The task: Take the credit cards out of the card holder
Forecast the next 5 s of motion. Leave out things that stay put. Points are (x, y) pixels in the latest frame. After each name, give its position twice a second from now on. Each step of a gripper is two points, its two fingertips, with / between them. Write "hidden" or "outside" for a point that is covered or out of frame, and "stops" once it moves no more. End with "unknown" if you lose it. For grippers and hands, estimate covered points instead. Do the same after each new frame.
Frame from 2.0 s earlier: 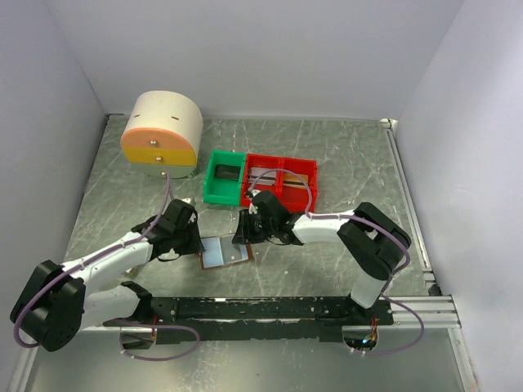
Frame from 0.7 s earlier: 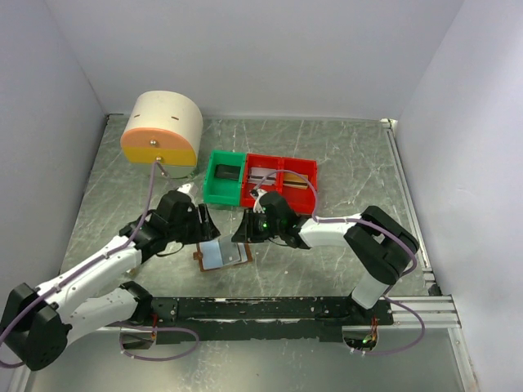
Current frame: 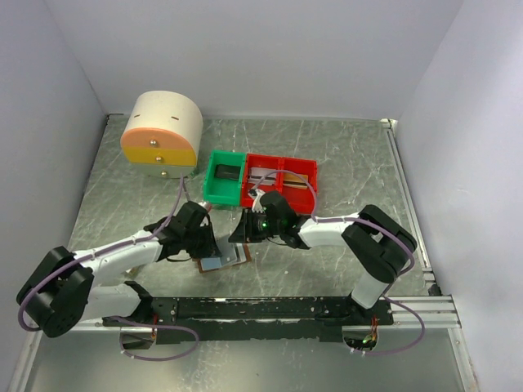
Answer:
brown card holder: (224, 254) (222, 255) (220, 256) (218, 256) (217, 256) (217, 256) (217, 256) (232, 246) (254, 244) stops
robot's left gripper: (218, 255)/(221, 255) (218, 256)/(219, 256) (216, 256)/(217, 256) (213, 256)/(214, 256) (212, 256)/(213, 256) (212, 256)/(213, 256) (212, 256)/(214, 256) (204, 252)/(217, 250) (200, 243)/(216, 240) (196, 244)/(213, 240) (196, 245)/(213, 242)
robot's right gripper: (229, 240)/(233, 240) (226, 242)/(229, 242) (224, 242)/(227, 242) (229, 246)/(233, 246) (229, 246)/(232, 246) (227, 241)/(231, 240) (223, 249)/(227, 248) (232, 242)/(233, 242) (264, 239)/(265, 239) (241, 238)/(245, 237) (233, 239)/(241, 237)

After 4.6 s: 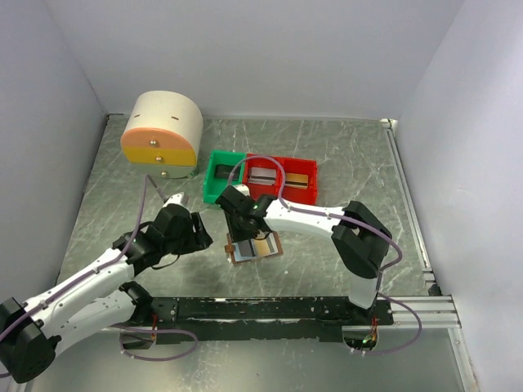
robot's left gripper: (195, 244)/(212, 240) (201, 246)/(218, 243) (222, 238)/(235, 237) (233, 247)/(240, 247) (237, 249)/(239, 249) (229, 247)/(236, 248) (236, 240)/(245, 241) (239, 249)/(243, 250) (238, 249)/(243, 250) (237, 249)/(243, 250) (245, 243)/(255, 244)
robot's right gripper: (234, 240)/(241, 238) (244, 231)/(251, 230) (252, 237)/(257, 237) (249, 241)/(253, 242) stops

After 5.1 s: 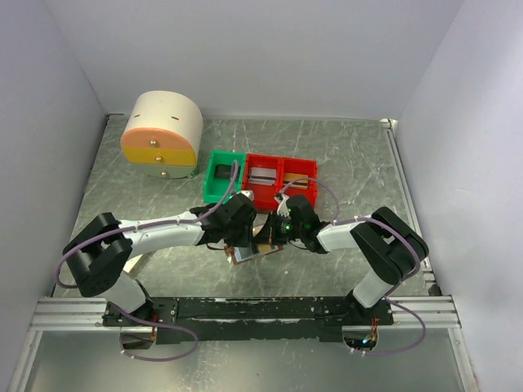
black credit card: (250, 243) (249, 243) (249, 243) (255, 237) (260, 230) (253, 226) (247, 226) (248, 228) (248, 231) (239, 209) hidden
robot's left gripper: (246, 244)/(254, 244) (241, 250)/(245, 250) (241, 250)/(245, 250) (235, 250)/(242, 250) (223, 238)/(246, 238) (213, 231)/(232, 229) (238, 233)/(242, 234) (242, 235)/(242, 235) (241, 236)/(244, 238) (192, 209)/(216, 208) (149, 201)/(179, 198)
robot's right gripper: (253, 241)/(253, 241) (254, 240)/(255, 240) (251, 242)/(252, 242) (257, 232)/(257, 232) (265, 230)/(265, 230) (259, 225)/(259, 225) (251, 226)/(251, 226) (250, 227)/(250, 226) (250, 230)/(250, 230) (237, 205)/(238, 205) (240, 190)/(241, 190)

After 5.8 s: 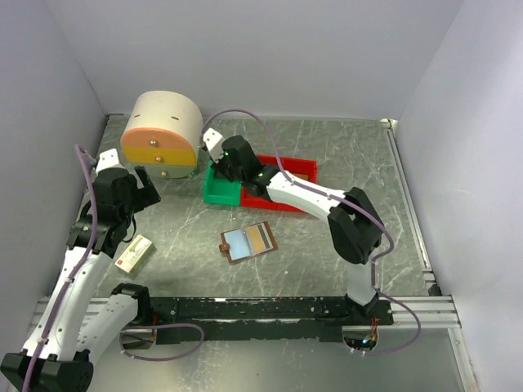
robot's left gripper: (123, 198)/(152, 187) (122, 198)/(150, 186) (120, 198)/(148, 186) (119, 198)/(147, 186) (119, 198)/(148, 186) (121, 198)/(149, 187) (121, 198)/(149, 187) (138, 201)/(164, 191) (194, 210)/(214, 205) (217, 231)/(235, 227) (228, 239)/(244, 237)
robot's right gripper: (224, 164)/(224, 163) (226, 168)/(227, 167) (229, 167)/(230, 166) (231, 169)/(232, 164) (229, 177)/(232, 161) (225, 173)/(234, 155) (244, 170)/(272, 162) (258, 219)/(282, 217) (259, 224)/(280, 224) (257, 232)/(268, 232) (259, 234)/(269, 235)

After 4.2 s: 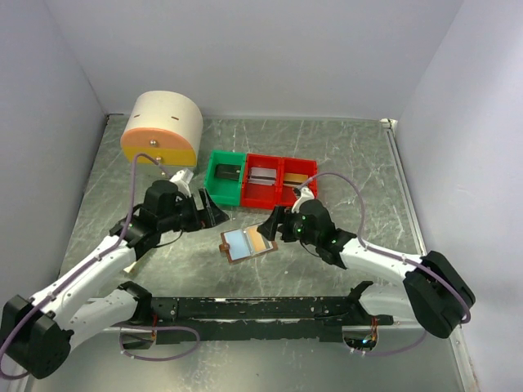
brown card holder: (248, 243) (248, 243) (245, 243) (240, 245) (238, 246) stops
gold credit card: (258, 238) (258, 238) (255, 239) (250, 243) (248, 243) (247, 243) (245, 243) (243, 243) (239, 243) stops
robot's left gripper: (209, 221)/(228, 217) (225, 236)/(241, 233) (232, 239)/(247, 237) (238, 243)/(247, 242) (238, 247)/(244, 246) (238, 247)/(243, 246) (241, 246)/(243, 246) (239, 244)/(239, 244) (234, 244)/(234, 244) stops
robot's right gripper: (259, 228)/(277, 228) (257, 234)/(267, 234) (260, 235)/(265, 236) (258, 243)/(260, 243) (258, 243)/(261, 243) (255, 239)/(258, 239) (252, 239)/(255, 239) (252, 239)/(254, 239) (252, 239)/(254, 239) (241, 242)/(244, 241) (243, 239)/(246, 239)

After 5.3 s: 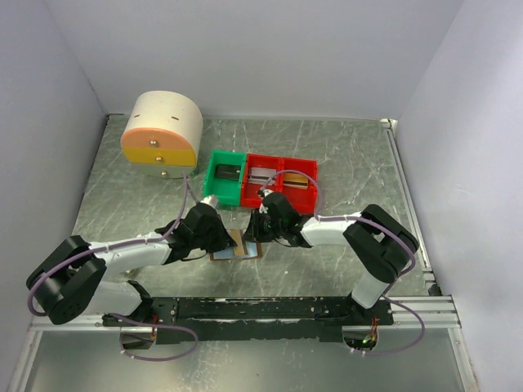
gold credit card: (238, 243) (235, 242) (233, 242) (230, 242) stops

